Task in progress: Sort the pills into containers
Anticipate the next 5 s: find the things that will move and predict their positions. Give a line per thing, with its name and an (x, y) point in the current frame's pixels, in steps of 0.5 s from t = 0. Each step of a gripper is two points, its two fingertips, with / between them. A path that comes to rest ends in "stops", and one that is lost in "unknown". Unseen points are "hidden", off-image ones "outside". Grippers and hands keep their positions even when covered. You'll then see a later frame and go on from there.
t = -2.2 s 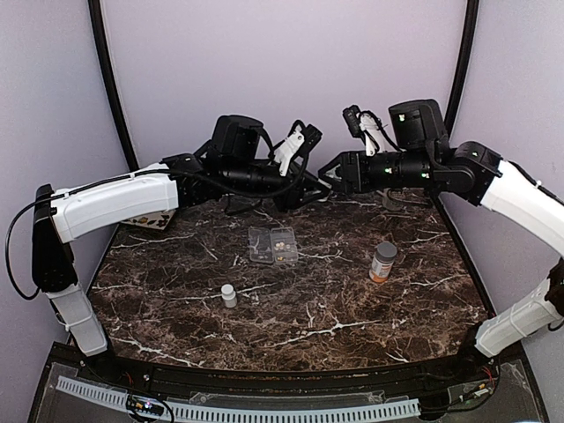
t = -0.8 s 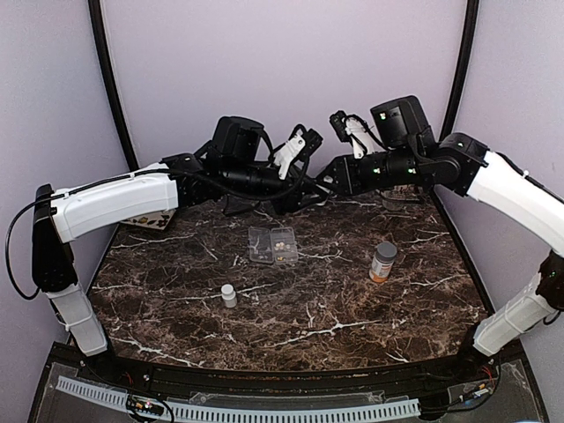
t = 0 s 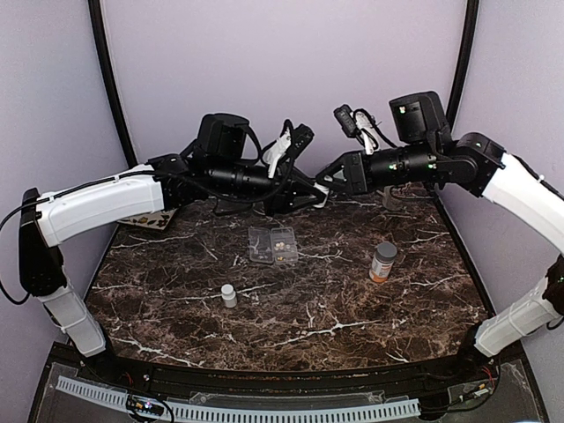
small white pill bottle: (321, 193) (321, 193) (321, 198) (318, 206) (316, 207) (314, 203) (314, 201) (316, 203) (316, 192) (319, 173) (321, 172)
robot's left gripper: (318, 189)/(322, 196) (319, 189)/(322, 195) (320, 193)/(321, 198) (317, 203)/(317, 208) (315, 203)/(317, 210) (310, 197)/(316, 204) (312, 196)/(315, 202) (317, 199)/(316, 203) (319, 189)/(318, 194) (320, 172)/(320, 179) (322, 170)/(323, 177)
robot's right gripper: (317, 180)/(324, 179) (318, 182)/(324, 180) (317, 186)/(323, 182) (315, 197)/(319, 192) (314, 200)/(318, 196) (308, 192)/(315, 191) (309, 192)/(314, 189) (310, 195)/(316, 188) (309, 206)/(317, 197) (313, 220)/(321, 212) (325, 200)/(335, 192)

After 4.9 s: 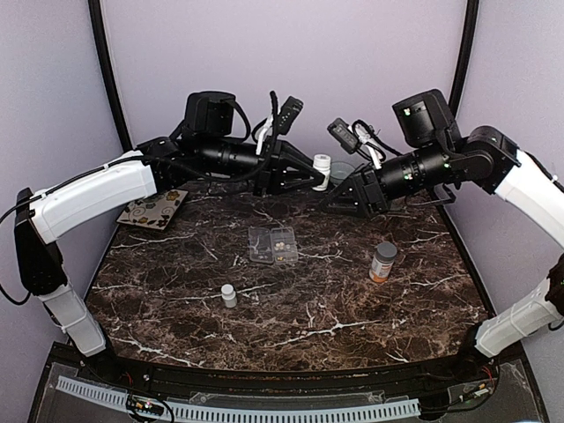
small white pill bottle: (321, 173) (322, 172) (322, 170) (322, 170) (322, 171) (323, 173) (326, 178) (328, 179) (327, 183) (328, 185) (329, 187)
robot's left gripper: (321, 172)/(322, 179) (320, 168)/(325, 175) (320, 169)/(327, 175) (320, 170)/(327, 177) (320, 171)/(327, 178) (320, 173)/(327, 180) (322, 175)/(327, 181) (326, 177)/(326, 181) (325, 175)/(326, 180) (325, 187)/(327, 193) (326, 187)/(329, 194)
robot's right gripper: (321, 207)/(330, 199) (332, 180)/(345, 175) (326, 163)/(342, 161) (319, 162)/(334, 161) (315, 159)/(327, 158) (317, 161)/(325, 161) (321, 165)/(328, 163) (327, 162)/(331, 160) (326, 162)/(330, 159) (323, 175)/(328, 172) (327, 178)/(331, 175)

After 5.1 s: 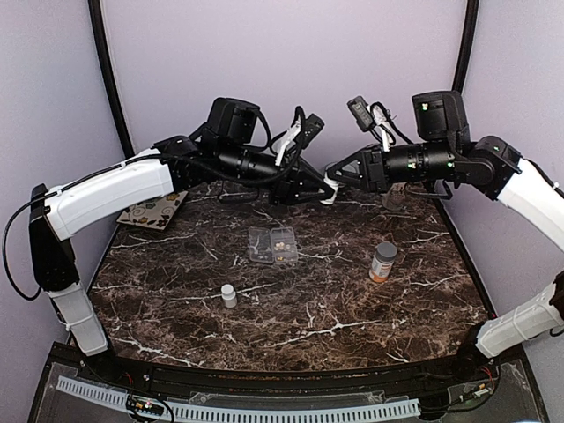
small white pill bottle: (330, 188) (327, 182) (321, 180) (320, 184) (319, 185) (316, 188) (315, 195) (316, 194) (318, 187) (321, 181) (322, 170)
robot's left gripper: (327, 185)/(330, 191) (325, 179)/(329, 184) (316, 179)/(321, 184) (317, 185)/(321, 189) (317, 180)/(316, 183) (317, 182)/(316, 187) (314, 194)/(316, 201) (316, 187)/(318, 194) (318, 180)/(320, 187) (319, 177)/(321, 184) (321, 166)/(323, 173)
robot's right gripper: (327, 174)/(332, 172) (326, 170)/(331, 167) (315, 169)/(322, 169) (315, 176)/(321, 174) (314, 172)/(318, 169) (311, 171)/(315, 168) (311, 188)/(315, 186) (313, 181)/(317, 179) (312, 179)/(319, 174) (313, 176)/(322, 170) (317, 188)/(328, 181)

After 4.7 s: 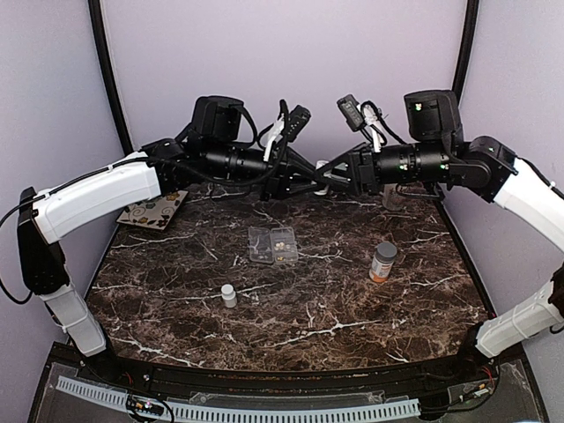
small white pill bottle: (322, 178) (321, 162) (323, 186) (331, 224) (336, 254) (341, 259) (344, 266) (343, 266) (342, 266) (339, 266) (337, 268)
robot's left gripper: (320, 174)/(322, 181) (320, 160)/(323, 167) (320, 176)/(324, 183) (328, 219)/(333, 227) (336, 253)/(341, 260) (339, 258)/(345, 265) (342, 264)/(348, 270) (342, 264)/(348, 270) (341, 264)/(347, 270) (339, 265)/(345, 271) (338, 267)/(343, 273)
robot's right gripper: (314, 177)/(324, 170) (320, 192)/(330, 185) (343, 190)/(356, 184) (377, 195)/(394, 192) (390, 216)/(406, 213) (393, 222)/(409, 219) (387, 226)/(404, 223) (358, 249)/(375, 244) (339, 254)/(356, 249) (334, 257)/(352, 252) (334, 259)/(351, 254)

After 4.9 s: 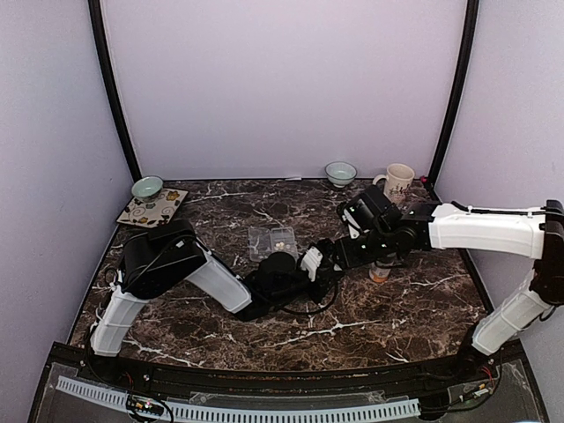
robot's left gripper: (338, 267)/(343, 273) (337, 266)/(343, 272) (336, 268)/(341, 274) (335, 269)/(340, 275) (334, 269)/(339, 276) (332, 269)/(338, 275) (329, 269)/(338, 278) (324, 272)/(334, 283) (318, 276)/(328, 287) (314, 277)/(323, 289) (312, 279)/(322, 290)
robot's right gripper: (334, 258)/(351, 253) (333, 261)/(350, 257) (331, 264)/(347, 261) (331, 266)/(342, 263) (331, 266)/(340, 264) (331, 266)/(339, 264) (330, 270)/(338, 268) (331, 272)/(339, 269) (332, 272)/(340, 270) (328, 272)/(336, 270) (327, 274)/(338, 271)

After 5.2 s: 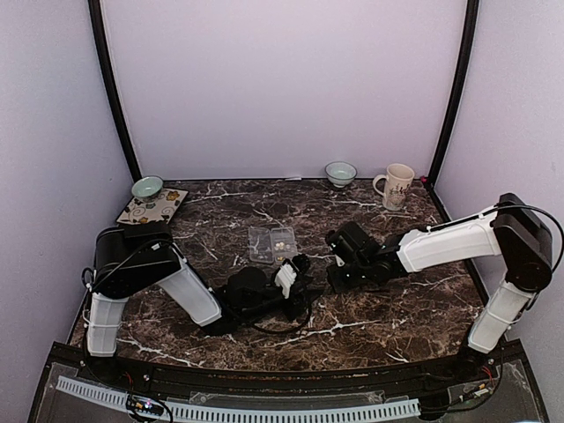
robot's left gripper: (312, 279)/(322, 291) (312, 278)/(322, 290) (313, 269)/(324, 281) (314, 238)/(328, 251) (224, 171)/(244, 176) (171, 184)/(191, 184) (193, 219)/(210, 219) (228, 224)/(242, 223) (232, 223)/(243, 221) (240, 228)/(247, 226) (238, 236)/(243, 234)
robot's right gripper: (329, 280)/(341, 276) (329, 281)/(343, 276) (329, 275)/(346, 270) (332, 250)/(353, 245) (378, 185)/(415, 189) (429, 178)/(466, 192) (411, 193)/(447, 203) (345, 193)/(371, 195) (307, 216)/(321, 215) (300, 231)/(309, 231) (300, 237)/(308, 236)

